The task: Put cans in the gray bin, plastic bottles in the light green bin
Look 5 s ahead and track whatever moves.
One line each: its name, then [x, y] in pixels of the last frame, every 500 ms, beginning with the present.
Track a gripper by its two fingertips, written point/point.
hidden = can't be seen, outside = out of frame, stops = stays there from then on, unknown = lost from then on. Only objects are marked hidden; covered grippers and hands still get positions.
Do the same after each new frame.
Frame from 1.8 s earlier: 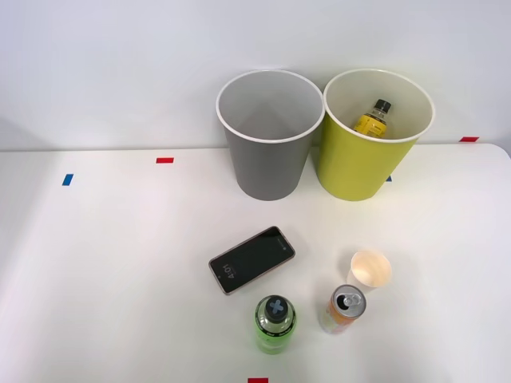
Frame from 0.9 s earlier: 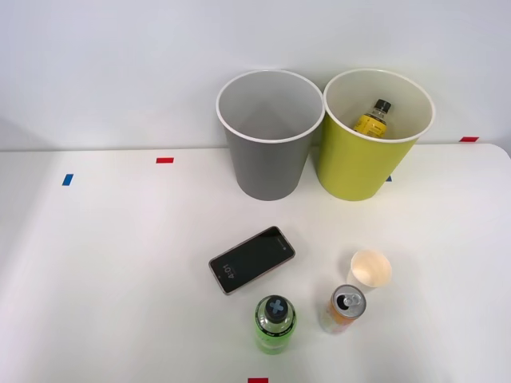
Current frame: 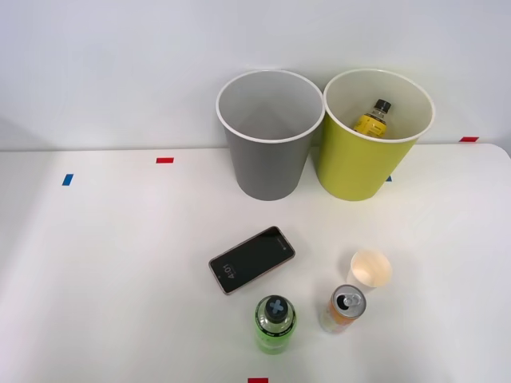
orange drink can: [343, 309] [343, 309] [343, 309] [343, 309] [343, 309] [343, 309] [343, 309] [343, 309] [342, 301] [337, 245] [331, 190]
robot's right gripper: outside outside outside [334, 344]/[391, 324] [325, 326]/[379, 306] [318, 308]/[368, 289] [311, 300]/[360, 281] [321, 293]/[346, 283] [335, 287]/[336, 286] [332, 245]/[333, 244] [332, 175]/[333, 175]

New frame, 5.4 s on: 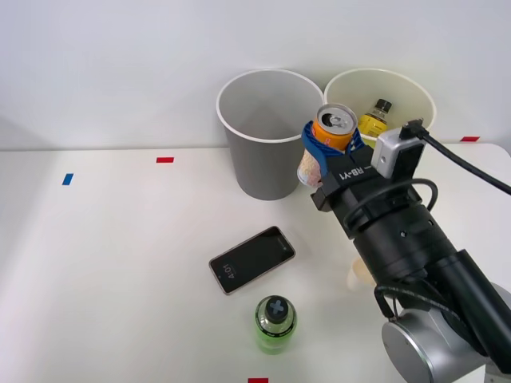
orange drink can: [327, 145] [296, 105] [265, 64] [263, 88] [266, 132] [267, 145] hidden hidden hidden hidden hidden
robot's right gripper: [318, 116]/[320, 116] [281, 62]/[282, 62] [252, 35]/[254, 35] [249, 34]/[267, 30] [232, 33]/[289, 14] [269, 76]/[333, 53] [327, 150]/[392, 130] [378, 233]/[442, 221] [395, 263]/[459, 260] [395, 273]/[460, 269] [397, 341]/[469, 334]

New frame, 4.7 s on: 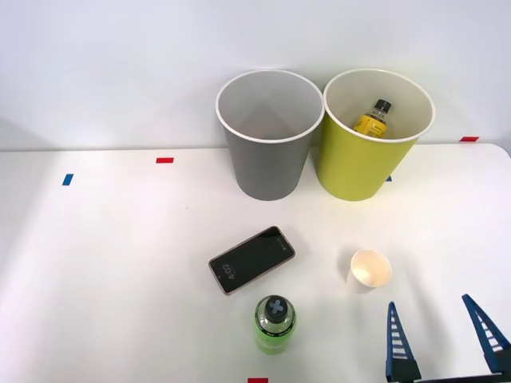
robot's right gripper: [396, 301]/[463, 295] [390, 372]/[461, 366] outside outside stops

